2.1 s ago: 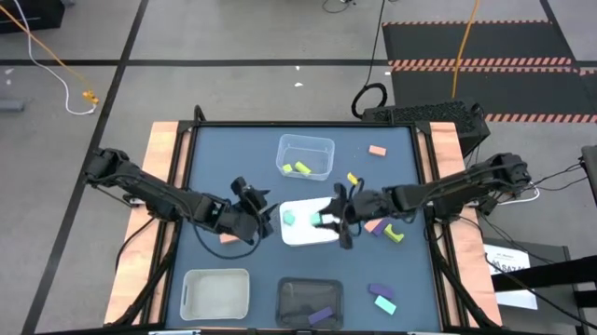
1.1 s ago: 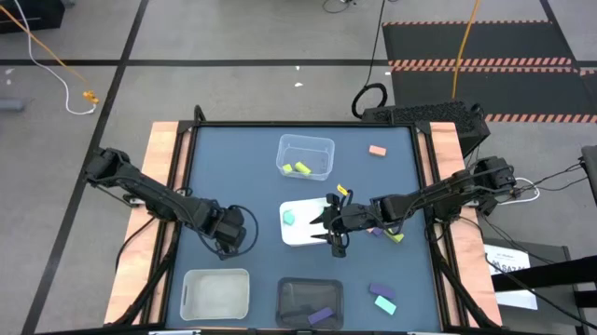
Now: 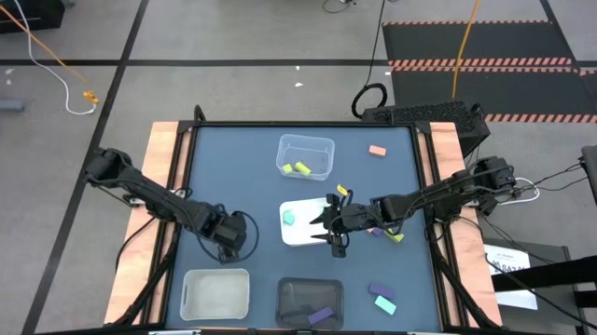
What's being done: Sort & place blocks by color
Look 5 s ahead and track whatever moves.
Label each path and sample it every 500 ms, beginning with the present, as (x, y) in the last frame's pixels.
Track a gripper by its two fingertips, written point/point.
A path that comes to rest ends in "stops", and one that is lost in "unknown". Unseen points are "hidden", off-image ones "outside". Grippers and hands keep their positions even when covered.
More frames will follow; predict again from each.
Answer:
orange rectangular block: hidden hidden (258, 211) (262, 201) (264, 195) (248, 231) (232, 268) (220, 277) (223, 288) (227, 298) (227, 298)
robot's left gripper: (230, 232)/(234, 244) (226, 228)/(230, 238) (241, 218)/(244, 224) (273, 193)/(274, 201) (272, 186)/(273, 195) (275, 210)/(274, 216) (241, 272)/(238, 280) (218, 277)/(218, 287) (216, 276)/(216, 291) (243, 273)/(236, 289) (264, 239)/(258, 259)
robot's right gripper: (310, 235)/(309, 223) (310, 235)/(309, 223) (312, 233)/(311, 221) (317, 230)/(316, 217) (315, 219)/(316, 206) (318, 194)/(323, 183) (319, 210)/(322, 200) (318, 229)/(320, 218) (320, 236)/(320, 224) (334, 183)/(340, 174) (360, 168)/(368, 162)

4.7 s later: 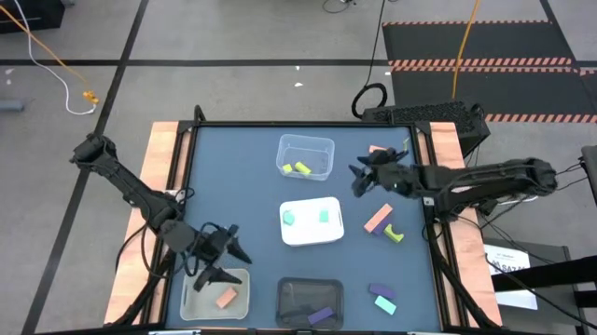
flat orange block: (377, 150) (377, 150) (377, 150) (377, 150) (377, 150) (364, 146) (347, 141) (331, 151) (315, 181) (299, 207) (289, 217)
robot's left gripper: (252, 264)/(242, 283) (267, 226)/(264, 246) (271, 214)/(270, 233) (272, 208)/(272, 227) (272, 208)/(272, 227) (272, 208)/(272, 227) (272, 208)/(272, 227) (272, 208)/(272, 226) (274, 206)/(274, 225) (285, 205)/(285, 227) (288, 203)/(289, 224)
robot's right gripper: (349, 167)/(356, 160) (363, 165)/(373, 158) (372, 153)/(384, 146) (372, 154)/(383, 146) (368, 153)/(377, 145) (373, 154)/(377, 151) (356, 138)/(360, 134) (327, 156)/(328, 150) (315, 189)/(315, 181) (301, 215)/(300, 207) (285, 222)/(285, 214)

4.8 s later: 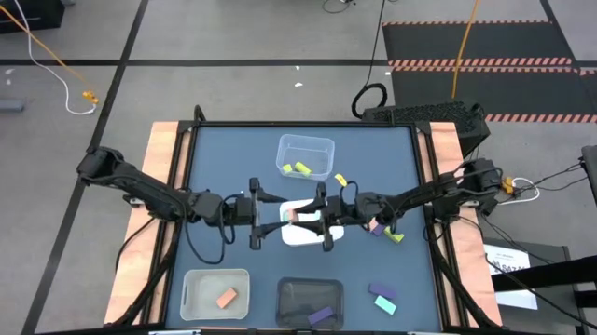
flat orange block: (291, 216) (287, 218) (283, 220) (267, 247) (237, 280) (216, 289) (219, 285) hidden hidden (218, 285) (218, 285)
robot's left gripper: (288, 201)/(289, 223) (288, 204)/(289, 222) (288, 212)/(288, 222) (280, 242)/(278, 252) (239, 281)/(240, 286) (215, 280)/(221, 286) (217, 287)/(226, 296) (246, 276)/(248, 286) (254, 268)/(254, 280) (255, 267)/(254, 279) (260, 257)/(260, 271)
robot's right gripper: (292, 221)/(291, 213) (285, 222)/(284, 214) (288, 230)/(287, 211) (318, 227)/(320, 209) (322, 232)/(324, 215) (324, 240)/(324, 222) (358, 225)/(366, 212) (379, 232)/(391, 222) (391, 236)/(401, 226) (394, 237)/(396, 235) (380, 230)/(382, 229)

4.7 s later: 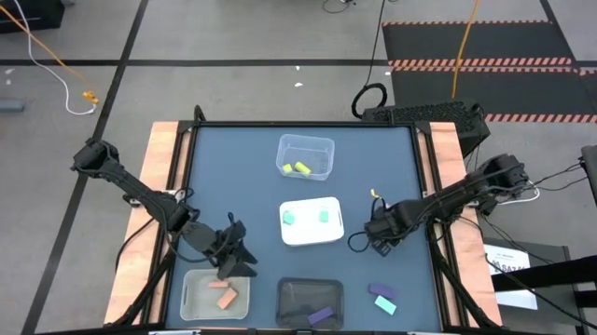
yellow arch block: hidden hidden hidden (326, 167) (322, 147) (318, 154) (321, 164) stops
robot's left gripper: (257, 264)/(256, 276) (263, 250)/(263, 265) (273, 225)/(274, 243) (277, 215)/(278, 234) stops
robot's right gripper: (392, 236)/(394, 235) (362, 221)/(363, 220) (324, 203)/(324, 200) (319, 173)/(320, 171) (315, 153)/(317, 151) (314, 156)/(318, 151) (330, 169)/(335, 160) (373, 221)/(377, 210) (377, 232)/(380, 220) (377, 236)/(380, 224) (376, 237)/(378, 225)

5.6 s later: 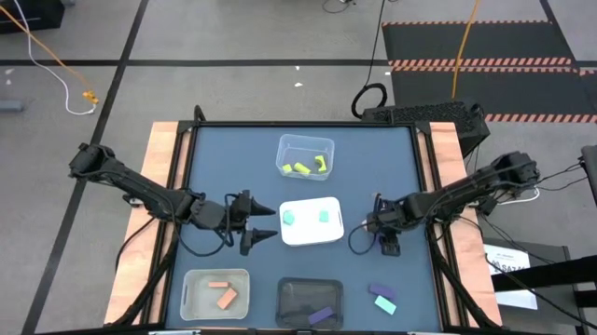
purple block: hidden hidden (336, 219) (326, 207) (297, 216) (288, 218) (285, 231) (290, 255) (306, 284) (315, 292) (315, 290)
robot's left gripper: (276, 213)/(278, 233) (276, 213)/(278, 232) (276, 214)/(278, 232) (280, 209)/(280, 232) (291, 209)/(291, 234) (292, 205)/(293, 225) (292, 217)/(292, 225) (291, 249)/(288, 258) (314, 286)/(312, 294) (318, 292)/(319, 300) (319, 299)/(320, 312)
robot's right gripper: (378, 241)/(378, 230) (382, 249)/(381, 244) (337, 225)/(336, 219) (324, 211)/(323, 205) (297, 219)/(296, 213) (288, 221)/(287, 215) (291, 230)/(290, 215) (336, 235)/(338, 218) (373, 234)/(374, 218) (382, 229)/(380, 213) (379, 225)/(378, 209)

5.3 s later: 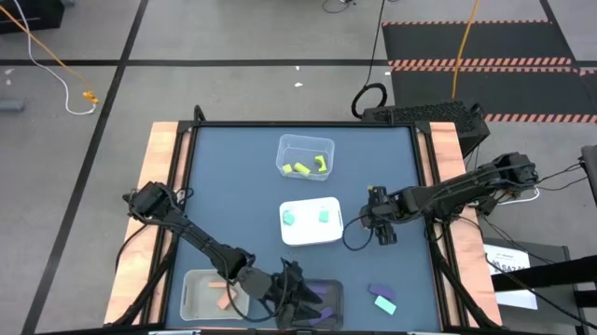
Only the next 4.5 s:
long orange block: hidden hidden hidden (340, 173) (334, 173) (326, 174) (322, 182) (310, 207) (296, 234) (288, 251)
robot's left gripper: (322, 303)/(321, 317) (323, 303)/(321, 317) (330, 287)/(329, 301) (339, 243)/(343, 257) (329, 206)/(337, 221) (315, 193)/(327, 205) (313, 183)/(326, 194) (318, 192)/(322, 195) (303, 198)/(307, 201) (280, 290)/(280, 295)
robot's right gripper: (372, 227)/(369, 211) (374, 224)/(371, 211) (371, 213)/(370, 206) (342, 186)/(344, 179) (331, 182)/(333, 175) (319, 182)/(322, 175) (316, 189)/(319, 181) (316, 200)/(321, 186) (351, 236)/(351, 220) (376, 282)/(374, 267)

